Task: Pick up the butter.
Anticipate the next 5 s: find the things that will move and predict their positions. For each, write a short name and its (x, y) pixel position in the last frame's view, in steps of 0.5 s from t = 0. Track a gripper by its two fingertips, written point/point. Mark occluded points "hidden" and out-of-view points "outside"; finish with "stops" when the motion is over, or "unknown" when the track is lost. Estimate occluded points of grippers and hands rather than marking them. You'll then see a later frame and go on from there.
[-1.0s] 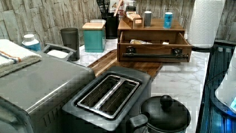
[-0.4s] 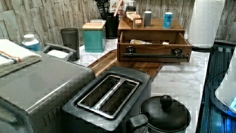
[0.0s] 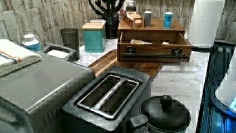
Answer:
black robot gripper: (111, 30)/(114, 30) (131, 32)/(133, 32) (140, 22)/(142, 22) (141, 23)/(153, 23) (143, 28)/(160, 29) (149, 32)/(166, 33) (153, 37)/(169, 39) (153, 44)/(170, 45) (155, 46)/(171, 48) (156, 48)/(170, 49) (159, 47)/(166, 48)

